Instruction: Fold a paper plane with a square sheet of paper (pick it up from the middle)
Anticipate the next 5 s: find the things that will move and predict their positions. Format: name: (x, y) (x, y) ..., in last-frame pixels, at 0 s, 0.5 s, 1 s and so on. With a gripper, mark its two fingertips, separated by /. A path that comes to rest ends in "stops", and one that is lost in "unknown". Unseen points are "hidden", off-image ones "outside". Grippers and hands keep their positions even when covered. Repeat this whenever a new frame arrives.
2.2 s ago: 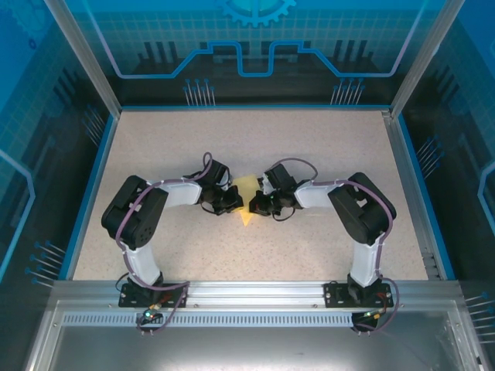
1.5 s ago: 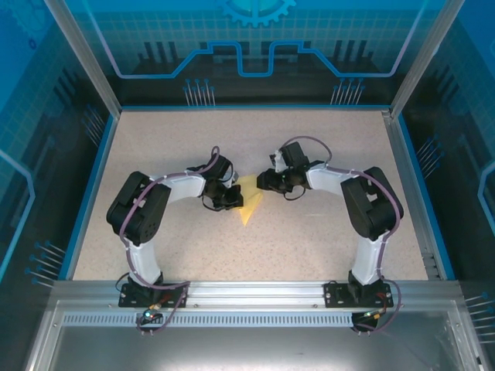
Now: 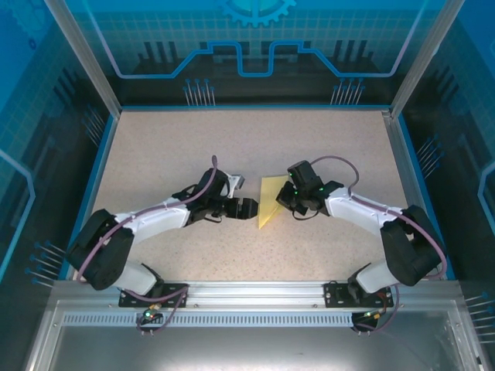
yellow folded paper: (272, 196) (284, 206) (279, 205) (274, 204) (270, 205) (268, 206) stops
robot's left gripper: (239, 208)/(257, 210) (244, 200)/(261, 208) (256, 211)/(267, 226) (260, 212)/(267, 222) (262, 211)/(266, 216) (264, 211)/(265, 211) (264, 211)/(265, 211) (262, 212)/(264, 214) (262, 213)/(265, 216) (264, 212)/(265, 213) (257, 205)/(257, 205)
robot's right gripper: (280, 201)/(280, 201) (288, 195)/(288, 195) (280, 203)/(280, 203) (277, 205)/(277, 205) (274, 206)/(274, 206) (270, 201)/(275, 209) (277, 198)/(282, 203) (276, 208)/(278, 210) stops

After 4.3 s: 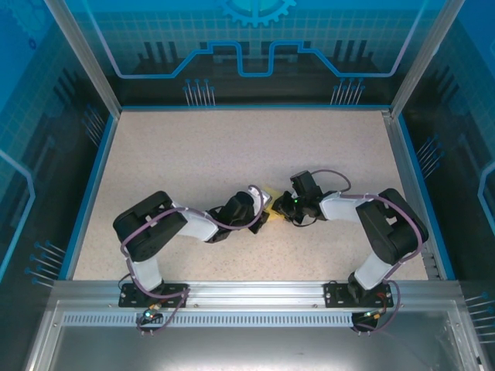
robot's left gripper: (264, 212)/(267, 214) (260, 206)/(260, 207) (256, 205)/(256, 205) (256, 209)/(259, 210) (258, 211)/(261, 211) (259, 213)/(261, 213) (259, 213)/(261, 213) (258, 213)/(259, 213) (258, 212)/(261, 212) (257, 213)/(262, 212) (251, 211)/(257, 210)
robot's right gripper: (274, 210)/(277, 213) (274, 210)/(277, 213) (275, 210)/(278, 213) (275, 211)/(278, 213) (276, 211)/(278, 213) (276, 211)/(278, 213) (271, 202)/(275, 204) (265, 202)/(271, 206) (262, 203)/(271, 208) stops

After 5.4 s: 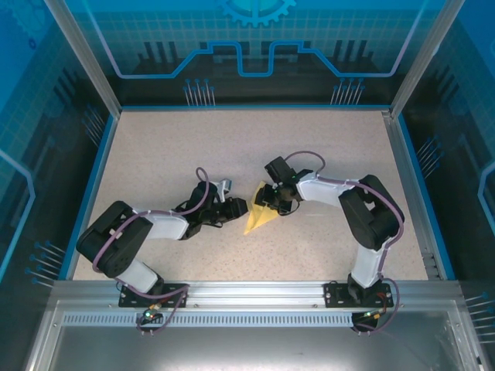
robot's left gripper: (244, 209)/(249, 207) (253, 221)/(257, 219) (255, 221)/(260, 220) (253, 219)/(258, 217) (250, 218)/(255, 216) (249, 216)/(254, 215) stops

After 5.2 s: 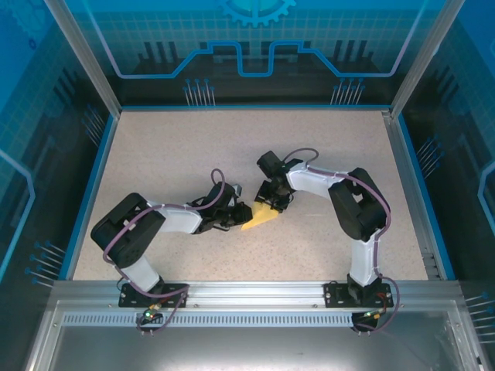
robot's left gripper: (248, 216)/(251, 216) (251, 212)/(254, 211) (254, 207)/(257, 206) (255, 212)/(256, 212) stops
robot's right gripper: (262, 206)/(274, 211) (262, 206)/(274, 211) (262, 206)/(274, 212) (262, 206)/(274, 212) (262, 206)/(274, 212) (261, 206)/(274, 212) (260, 204)/(274, 211) (262, 194)/(276, 199) (261, 207)/(261, 207) stops

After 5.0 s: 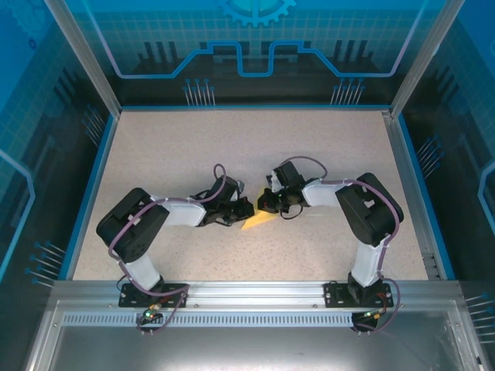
robot's right gripper: (259, 209)/(259, 209) (259, 209)/(259, 209) (259, 209)/(259, 209) (261, 208)/(261, 208) (265, 206)/(265, 206) (271, 197)/(271, 197) (284, 176)/(284, 176) (261, 205)/(261, 205) stops

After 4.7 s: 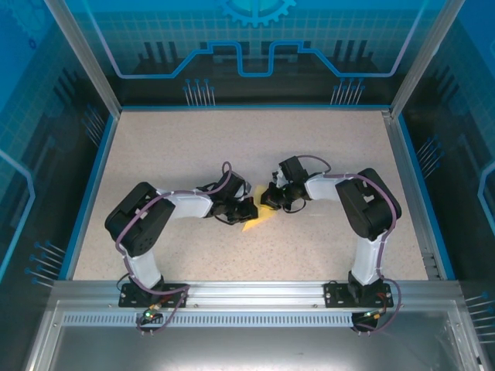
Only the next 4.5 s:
robot's left gripper: (256, 218)/(257, 217) (255, 219)/(256, 219) (249, 224)/(250, 223) (244, 227)/(245, 227) (247, 217)/(248, 217) (247, 228)/(248, 227) (245, 227)/(246, 227) (238, 232)/(238, 231) (254, 210)/(254, 210) (248, 221)/(248, 221)

